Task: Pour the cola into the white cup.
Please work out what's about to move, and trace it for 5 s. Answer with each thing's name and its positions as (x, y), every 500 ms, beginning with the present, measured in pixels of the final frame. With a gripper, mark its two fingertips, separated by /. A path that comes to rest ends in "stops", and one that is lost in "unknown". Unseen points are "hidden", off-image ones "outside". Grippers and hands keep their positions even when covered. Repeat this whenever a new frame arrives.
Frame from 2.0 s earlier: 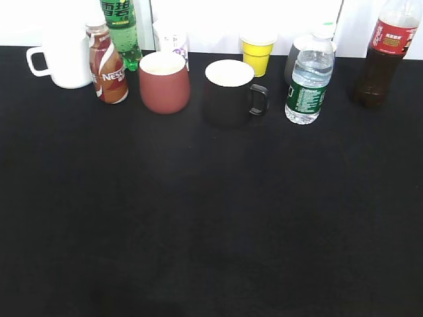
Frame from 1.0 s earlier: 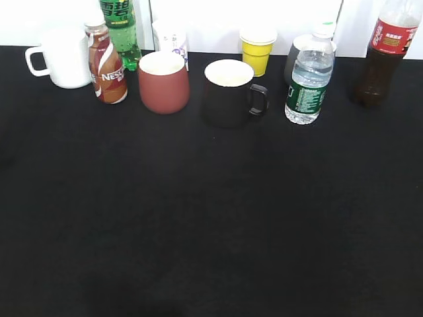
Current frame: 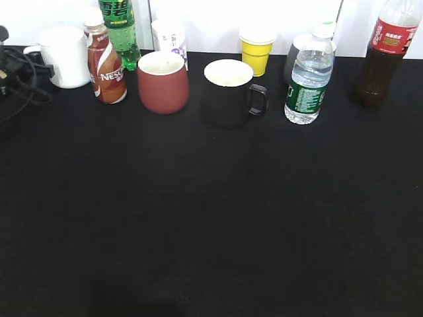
white mug: (64, 58) (37, 44) (39, 67) (89, 85) (89, 85) (89, 85) (89, 85) (95, 90) (118, 111) (119, 117) (124, 115)
cola bottle with red label: (387, 49) (387, 49) (387, 49) (387, 49) (387, 49) (386, 47) (387, 32) (377, 1) (257, 6) (231, 4) (228, 8)
robot's left gripper: (21, 60)/(37, 59) (13, 31)/(15, 31) outside (51, 54)/(54, 55) (51, 54)/(54, 55) (51, 54)/(54, 55) (51, 54)/(54, 55) (54, 52)/(57, 53) (87, 77)/(90, 78) (88, 79)/(90, 80) (103, 74)/(105, 75)
robot's right gripper: outside outside outside outside (384, 67)/outside (361, 55)/(394, 57) (361, 53)/(381, 53) outside outside (207, 7)/outside (208, 3)/outside

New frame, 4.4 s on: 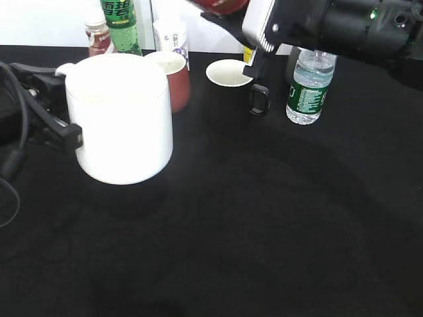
white mug: (118, 118) (124, 115) (129, 113) (134, 111) (134, 109) (134, 108) (112, 93) (54, 74) (34, 64) (57, 62) (63, 62)
cola bottle with red label: (231, 4) (228, 8) (225, 12) (222, 16) (231, 13) (242, 11) (249, 6) (272, 4) (284, 3) (284, 4) (314, 6)
robot's left gripper: (88, 79)/(90, 80) (102, 73)/(104, 74) (106, 72)/(108, 73) (106, 73)/(108, 74) (106, 74)/(108, 75) (105, 62)/(108, 63) (84, 61)/(86, 61) outside (9, 51)/(11, 51) (34, 56)/(35, 56) (19, 63)/(37, 63)
robot's right gripper: (208, 9)/outside (207, 5)/outside outside outside outside outside outside outside outside stops

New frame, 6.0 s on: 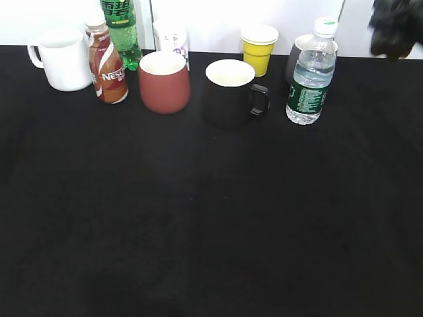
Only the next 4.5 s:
cola bottle with red label: (402, 12) (390, 48) (387, 49) stops
robot's right gripper: (382, 1)/(404, 2) (367, 56)/(387, 57) (358, 60)/(389, 60) (378, 94)/(413, 94) (392, 156)/outside outside stops

